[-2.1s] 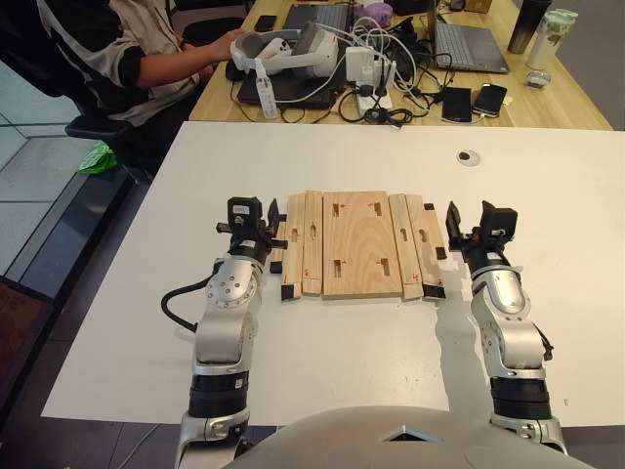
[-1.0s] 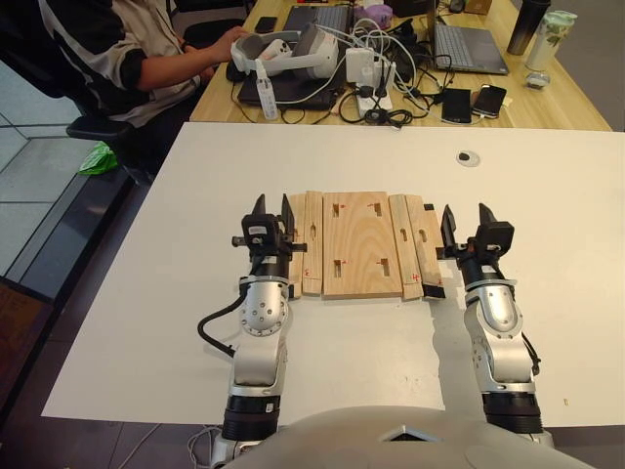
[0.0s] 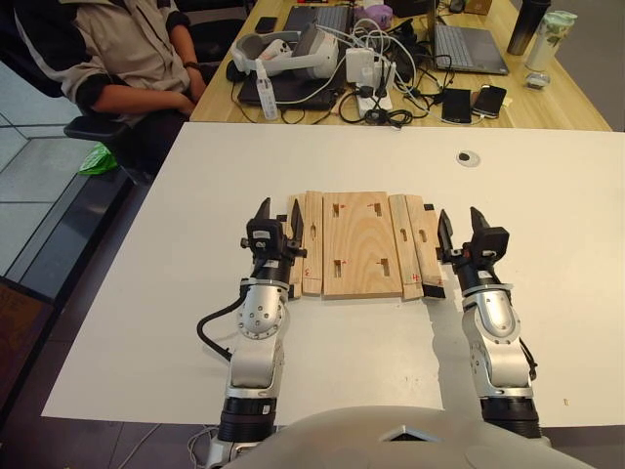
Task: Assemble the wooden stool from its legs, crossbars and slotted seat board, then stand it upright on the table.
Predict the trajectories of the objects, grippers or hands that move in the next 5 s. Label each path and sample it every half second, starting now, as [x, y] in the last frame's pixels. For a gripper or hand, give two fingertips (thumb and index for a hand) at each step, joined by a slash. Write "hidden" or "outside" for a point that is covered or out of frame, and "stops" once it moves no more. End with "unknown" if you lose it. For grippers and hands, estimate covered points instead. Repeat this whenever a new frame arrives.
short wooden crossbar with black ends: [279, 244] [279, 244] [279, 244] [279, 244] [279, 244] [272, 245] [267, 246] [267, 245] [266, 244] [272, 155] [343, 143]
left gripper: [269, 197]/[296, 198] [242, 204]/[269, 207] [254, 225]/[285, 228] [237, 229]/[277, 234] [241, 234]/[282, 239] [233, 237]/[274, 241] [230, 238]/[270, 239] [242, 240]/[272, 241] [255, 245]/[270, 247] [271, 163]/[280, 163] [341, 153]/[349, 155]
right gripper: [442, 209]/[472, 207] [442, 210]/[463, 209] [442, 211]/[463, 210] [442, 210]/[463, 209] [442, 208]/[463, 207] [444, 208]/[465, 206] [445, 208]/[465, 207] [445, 209]/[465, 207] [451, 208]/[471, 207] [457, 166]/[472, 169] [420, 150]/[433, 153]
hand on the left: [193, 104]/[195, 112] [187, 109]/[190, 119] [161, 119]/[160, 131] [180, 114]/[182, 128] [198, 105]/[199, 117] outside outside outside outside outside outside
hand on the right: [204, 89]/[199, 103] [194, 98]/[192, 111] [199, 86]/[201, 99] [212, 71]/[214, 84] [219, 66]/[223, 75] outside outside outside outside outside outside

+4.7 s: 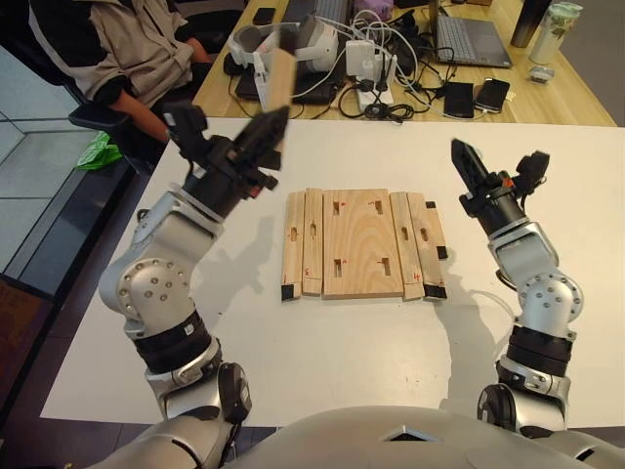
short wooden crossbar with black ends: [279, 96] [385, 174] [406, 167] [426, 161] [435, 197] [446, 202] [428, 213] [429, 210] stops
wooden leg marked 4: [405, 245] [405, 245] [405, 245] [405, 245] [405, 245] [405, 245] [405, 245] [409, 244] [412, 243] [416, 242] [422, 242]
wooden leg marked 2 with black end: [425, 246] [425, 246] [425, 246] [425, 246] [425, 246] [439, 248] stops
short wooden crossbar with black ends: [436, 232] [436, 232] [436, 232] [436, 232] [436, 232] [450, 233] hidden hidden hidden hidden hidden
left gripper: [279, 107]/[289, 107] [382, 183]/[390, 188] [325, 152]/[337, 155] [268, 122]/[284, 123] [176, 79]/[192, 76] [208, 148]/[226, 146] [213, 149]/[230, 147] [220, 138]/[238, 137] [227, 127]/[246, 127] [232, 118]/[251, 119] [230, 117]/[249, 118]
right gripper: [453, 140]/[465, 145] [398, 156]/[412, 158] [422, 151]/[433, 151] [445, 145]/[454, 144] [447, 183]/[454, 182] [452, 191]/[460, 190] [435, 200]/[442, 199] [436, 197]/[444, 196] [437, 194]/[445, 192] [437, 192]/[446, 191] [435, 197]/[444, 195]

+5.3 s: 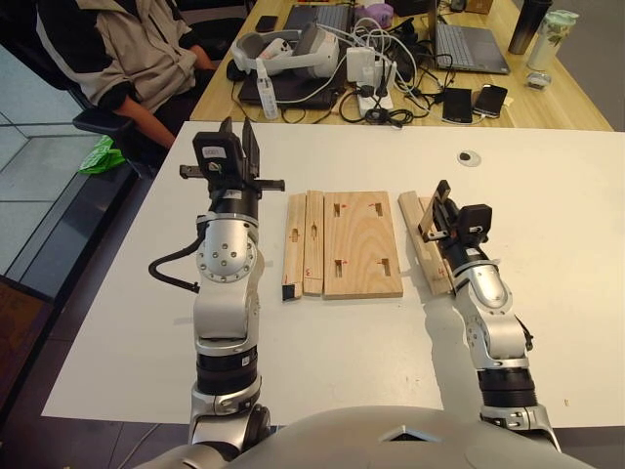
short wooden crossbar with black ends: [434, 208] [436, 209] [445, 207] [444, 207] [443, 207] [444, 207] [444, 208] [442, 208] [442, 208] [436, 211] [402, 226]
wooden leg marked 2 with black end: [444, 248] [448, 248] [459, 246] stops
right gripper: [434, 200]/[442, 198] [436, 201]/[445, 199] [456, 170]/[472, 168] [496, 48]/[518, 46] [462, 45]/[479, 42] [437, 99]/[446, 96] outside outside [432, 145]/[443, 143] [451, 164]/[461, 162] [423, 181]/[432, 178]

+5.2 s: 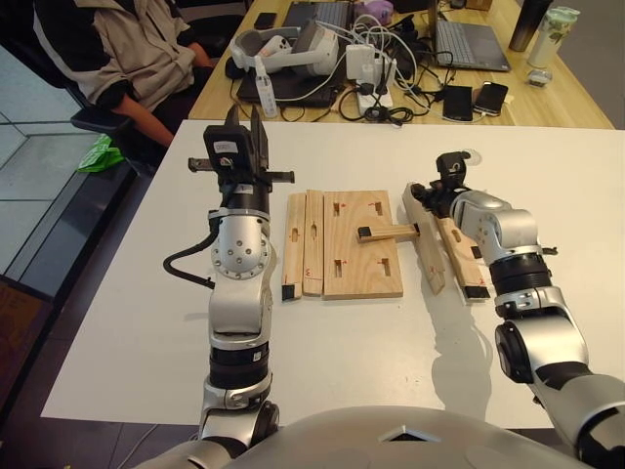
left gripper: [234, 106]/[255, 107] [231, 106]/[250, 107] [226, 104]/[245, 105] [221, 102]/[240, 103] [215, 100]/[235, 101] [215, 100]/[236, 101] [214, 113]/[233, 112] [215, 116]/[234, 115] outside outside outside
right gripper: [411, 188]/[420, 185] [425, 199]/[435, 194] [426, 218]/[440, 212] [424, 238]/[441, 230] [421, 259]/[443, 249] [422, 261]/[446, 251] [420, 255]/[445, 248] [418, 256]/[444, 249] [417, 255]/[443, 249] [417, 252]/[443, 246] [420, 248]/[442, 242]
hand on the left: outside outside outside outside outside [190, 107]/[190, 117] [189, 112]/[189, 120] [190, 107]/[190, 116] outside outside [237, 22]/[247, 27]

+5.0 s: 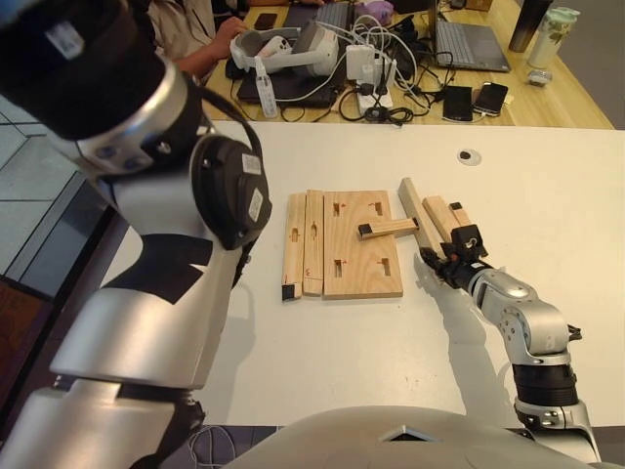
short wooden crossbar with black ends: [389, 229] [389, 229] [387, 231] [389, 196] [380, 129] [357, 86] [365, 112] [380, 135] [352, 119] [334, 132] [336, 152]
wooden leg marked 4: [422, 231] [422, 231] [421, 231] [422, 203] [405, 149] [366, 108] [357, 118] [356, 129] [316, 127] [284, 138] [284, 151]
left gripper: outside [241, 162]/[258, 162] [236, 158]/[253, 158] [238, 115]/[253, 113] [269, 82]/[282, 80] [312, 90]/[326, 92] [321, 84]/[333, 82] [321, 84]/[330, 81] [285, 96]/[293, 93] [264, 118]/[274, 115] [271, 134]/[280, 131]
right gripper: [420, 248]/[442, 242] [424, 248]/[444, 242] [427, 248]/[442, 243] [434, 218]/[445, 215] [430, 172]/[438, 171] [411, 149]/[419, 151] [412, 164]/[419, 167] [418, 178]/[426, 180] [430, 173]/[441, 176] [414, 199]/[427, 200] [392, 232]/[406, 228]

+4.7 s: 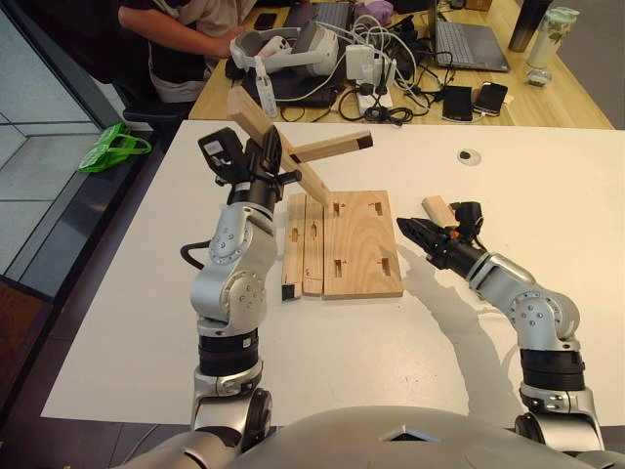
short wooden crossbar with black ends: [332, 148] [339, 155] [346, 162] [349, 160] [350, 156] [350, 150] [350, 150] [350, 150] [350, 150] [353, 152] [357, 154]
wooden leg marked 4: [279, 147] [288, 154] [296, 162] [303, 160] [307, 151] [307, 144] [307, 144] [307, 144] [307, 144] [310, 144] [315, 144]
slotted wooden seat board: [359, 244] [361, 245] [362, 245] [358, 243] [349, 239] stops
wooden leg marked 3: [313, 242] [314, 242] [314, 242] [313, 243] [304, 242] [297, 239] stops
wooden leg marked 1 with black end: [294, 246] [294, 246] [294, 246] [292, 246] [283, 246] [274, 245] [274, 245] [274, 245] [274, 245] [269, 246] [262, 246]
left gripper: [266, 129]/[275, 126] [274, 138]/[284, 135] [283, 147]/[292, 144] [290, 143]/[301, 141] [297, 133]/[308, 131] [289, 119]/[309, 120] [247, 71]/[279, 72] [187, 153]/[224, 157] [255, 233]/[290, 237] [265, 254]/[298, 259] [261, 261]/[293, 267]
right gripper: [396, 219]/[410, 218] [389, 241]/[403, 235] [381, 262]/[397, 252] [385, 269]/[401, 258] [385, 266]/[401, 256] [385, 263]/[401, 252] [402, 248]/[419, 238] [451, 209]/[476, 202] [420, 225]/[446, 215] [413, 227]/[438, 217] [412, 225]/[437, 216]

